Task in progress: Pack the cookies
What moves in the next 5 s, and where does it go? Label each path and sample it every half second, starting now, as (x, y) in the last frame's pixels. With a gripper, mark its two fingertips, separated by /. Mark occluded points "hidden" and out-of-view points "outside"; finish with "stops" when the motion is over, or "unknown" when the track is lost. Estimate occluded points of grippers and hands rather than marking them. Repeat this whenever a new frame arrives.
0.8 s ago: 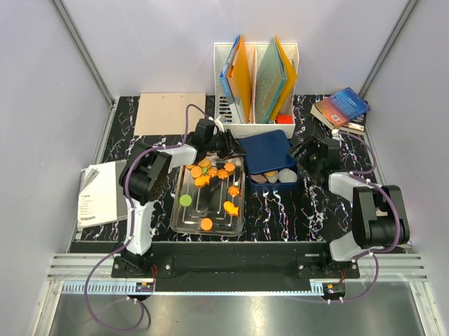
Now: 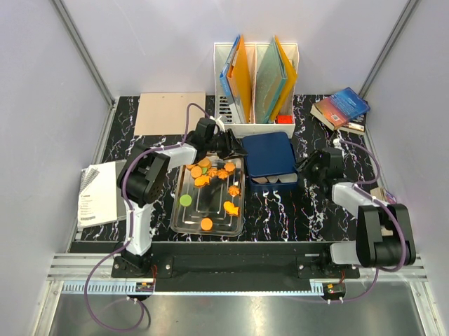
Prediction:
robot's left gripper: (242, 156)/(247, 153) (242, 159)/(247, 156) (243, 157)/(248, 155) (248, 156)/(253, 155) (247, 158)/(253, 157) (240, 155)/(246, 153) (238, 154)/(244, 152) (233, 157)/(240, 155) (232, 160)/(238, 157) (236, 165)/(242, 163) (230, 165)/(237, 162)
robot's right gripper: (295, 166)/(300, 170) (298, 162)/(308, 169) (286, 145)/(296, 152) (284, 148)/(295, 153) (289, 158)/(298, 162) (289, 168)/(297, 171) (288, 173)/(300, 178) (301, 162)/(303, 163) (303, 156)/(304, 156) (298, 162)/(299, 162) (299, 161)/(301, 163)

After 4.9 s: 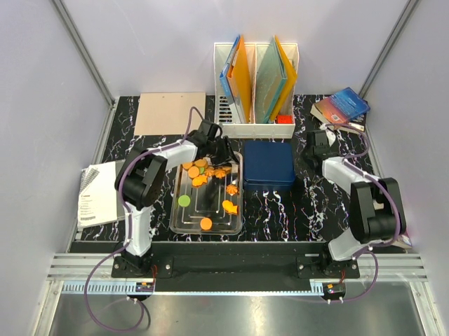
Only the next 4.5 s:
robot's left gripper: (231, 165)/(237, 162) (228, 165)/(233, 164) (232, 177)/(237, 176) (233, 174)/(238, 172) (242, 154)/(250, 152) (253, 163)/(260, 160) (247, 150)/(254, 147) (227, 169)/(235, 167) (199, 164)/(214, 163) (169, 179)/(193, 176)
robot's right gripper: (299, 163)/(301, 164) (283, 148)/(283, 148) (258, 158)/(258, 158) (252, 163)/(252, 163) (253, 168)/(253, 168) (256, 175)/(256, 175) (267, 163)/(268, 164) (265, 167)/(265, 167) (274, 157)/(285, 158) (250, 171)/(273, 166)

